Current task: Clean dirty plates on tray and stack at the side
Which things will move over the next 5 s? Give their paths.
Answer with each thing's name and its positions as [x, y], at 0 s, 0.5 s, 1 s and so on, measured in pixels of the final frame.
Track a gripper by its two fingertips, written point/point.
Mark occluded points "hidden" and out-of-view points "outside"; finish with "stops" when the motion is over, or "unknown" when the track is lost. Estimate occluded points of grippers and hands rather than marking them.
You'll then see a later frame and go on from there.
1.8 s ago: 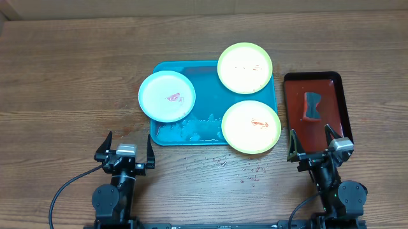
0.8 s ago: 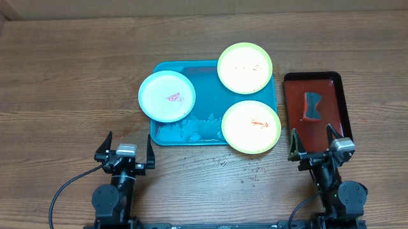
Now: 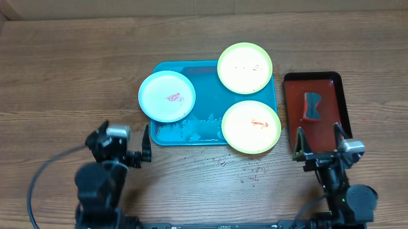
red sponge with dark scouring pad: [312, 106] [312, 106] [312, 106] [312, 106] [312, 106] [312, 106] [311, 106] [307, 97] [293, 83] [265, 78] [259, 77]
robot's left gripper: [110, 121]/[146, 125] [117, 88]/[152, 90] [119, 75]/[152, 76] [119, 75]/[151, 76] [112, 72]/[145, 73] [111, 73]/[144, 73] [111, 73]/[144, 74] [107, 79]/[136, 78] [111, 90]/[136, 87] [122, 94]/[138, 92] [136, 96]/[147, 95]
robot's right gripper: [297, 128]/[333, 123] [304, 113]/[343, 107] [297, 83]/[333, 82] [296, 79]/[316, 80] [312, 93]/[332, 98] [309, 109]/[321, 112] [311, 110]/[312, 111] [307, 107]/[307, 107] [292, 85]/[292, 85] [257, 82]/[257, 82] [257, 80]/[257, 80]

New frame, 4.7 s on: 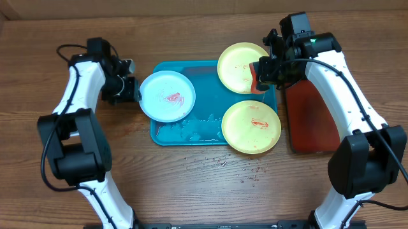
light blue plate: [167, 96] [167, 96] [169, 97] [180, 100] [191, 99] [190, 98] [195, 102] [198, 106] [199, 113] [203, 109] [204, 107]
red sponge with dark scouring pad: [259, 78] [259, 77] [259, 77] [259, 77] [242, 78] [216, 90] [213, 96] [200, 104] [197, 114] [200, 111] [200, 109]
robot's left gripper: [129, 99]/[141, 98] [139, 94]/[144, 94] [142, 95]/[143, 95] [155, 93]/[155, 93] [166, 99]/[166, 99] [162, 98]/[162, 98] [170, 102]/[170, 102] [170, 100]/[170, 100] [170, 96]/[170, 96] [167, 101]/[175, 100] [174, 105]/[181, 104]
robot's right gripper: [257, 81]/[258, 81] [257, 80]/[257, 80] [257, 80]/[257, 80] [257, 80]/[257, 80] [238, 83]/[238, 83] [214, 92]/[214, 92] [212, 99]/[212, 99] [198, 106]/[198, 106] [192, 124]/[192, 124] [199, 113]/[199, 113] [200, 112]/[200, 112]

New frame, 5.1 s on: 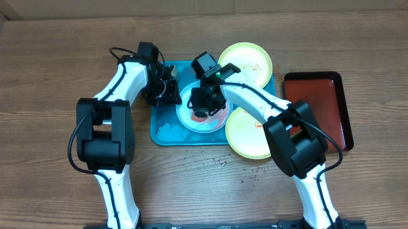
light blue plate: [204, 107] [201, 104] [184, 97] [189, 101] [188, 100] [187, 99] [187, 98] [186, 101] stops
red sponge with dark scouring pad: [200, 109] [201, 106] [203, 97] [203, 94] [201, 93] [199, 91] [196, 93] [193, 106] [198, 103] [200, 90] [190, 96]
robot's left gripper: [176, 103]/[181, 103] [177, 102]/[177, 101] [158, 101]/[158, 101] [167, 105]/[167, 105] [167, 105]/[167, 105] [165, 104]/[165, 104] stops
robot's right gripper: [200, 112]/[200, 112] [202, 112]/[202, 112] [205, 97]/[205, 97] [203, 102]/[203, 102] [189, 110]/[189, 110] [211, 105]/[211, 105] [189, 97]/[189, 97] [183, 118]/[183, 118] [205, 107]/[205, 107] [200, 86]/[201, 86] [185, 101]/[185, 101]

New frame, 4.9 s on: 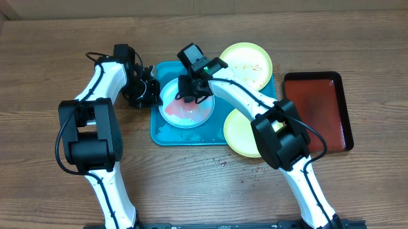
light blue plate: [186, 102] [187, 103] [188, 95] [187, 97] [193, 99] [192, 91] [180, 77] [166, 63] [147, 49] [144, 42] [147, 47]
red sponge with dark scouring pad: [189, 93] [194, 111] [202, 96] [199, 90] [221, 75] [223, 75] stops
robot's left gripper: [162, 104]/[162, 104] [162, 103]/[162, 103] [163, 103]/[163, 103] [162, 103]/[162, 103] [168, 97]/[172, 97] [173, 98]/[174, 98] [142, 65]/[142, 65] [137, 61]/[137, 61] [125, 54]/[125, 54] [126, 48]/[126, 48] [127, 49]/[127, 49]
robot's right gripper: [187, 97]/[187, 97] [194, 117]/[194, 117] [203, 95]/[203, 95] [193, 103]/[193, 103] [224, 74]/[224, 74] [222, 78]/[222, 78] stops

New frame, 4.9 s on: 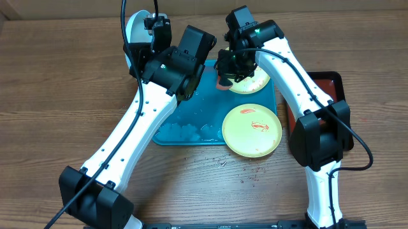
light blue plate: [143, 42] [163, 69] [116, 77] [106, 92] [107, 97] stops
yellow plate: [245, 68] [245, 68] [245, 68] [245, 68] [245, 68] [245, 68] [245, 68] [245, 68] [246, 68] [246, 69] [228, 67]
red sponge with dark scouring pad: [224, 77] [224, 78] [225, 78] [226, 79] [226, 80] [242, 70] [259, 66] [263, 66] stops
robot's left gripper: [125, 48]/[126, 48] [131, 65]/[131, 65] [82, 85]/[83, 85] [81, 107]/[81, 107] [85, 117]/[92, 111] [91, 76]/[105, 69] [196, 64]/[212, 63] [215, 74]/[224, 72] [219, 75]/[225, 73] [219, 78]/[222, 77] [205, 72]/[205, 72]
robot's right gripper: [223, 79]/[223, 79] [223, 79]/[223, 79] [224, 80]/[224, 80] [224, 81]/[224, 81] [225, 81]/[225, 81] [241, 72]/[241, 72] [262, 67]/[262, 67] stops

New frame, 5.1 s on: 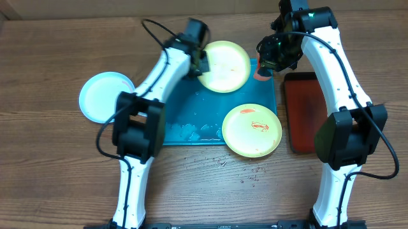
yellow plate: [223, 67] [204, 89] [203, 91] [200, 94] [196, 97] [195, 98] [196, 98] [196, 99] [196, 100] [199, 103] [200, 103]
red sponge with dark scouring pad: [263, 67] [256, 68] [253, 70] [252, 70] [252, 70] [252, 70] [252, 69] [240, 76] [228, 82] [212, 92] [202, 101]
robot's left gripper: [196, 70]/[196, 70] [180, 79]/[181, 79] [177, 91]/[191, 93] [178, 103]/[190, 101] [169, 99]/[182, 99] [164, 99]/[177, 98] [162, 109]/[170, 106] [169, 114]/[171, 113] [169, 98]/[169, 98] [174, 103]/[174, 103] [171, 104]/[171, 104]
robot's right gripper: [262, 69]/[262, 69] [254, 70]/[254, 70] [251, 70]/[252, 70] [252, 71]/[252, 71] [251, 70]/[252, 70] [251, 70]/[252, 70] [251, 70]/[252, 70] [251, 69]/[251, 69] [236, 78]/[236, 78] [208, 96]/[208, 96] [211, 108]/[211, 108]

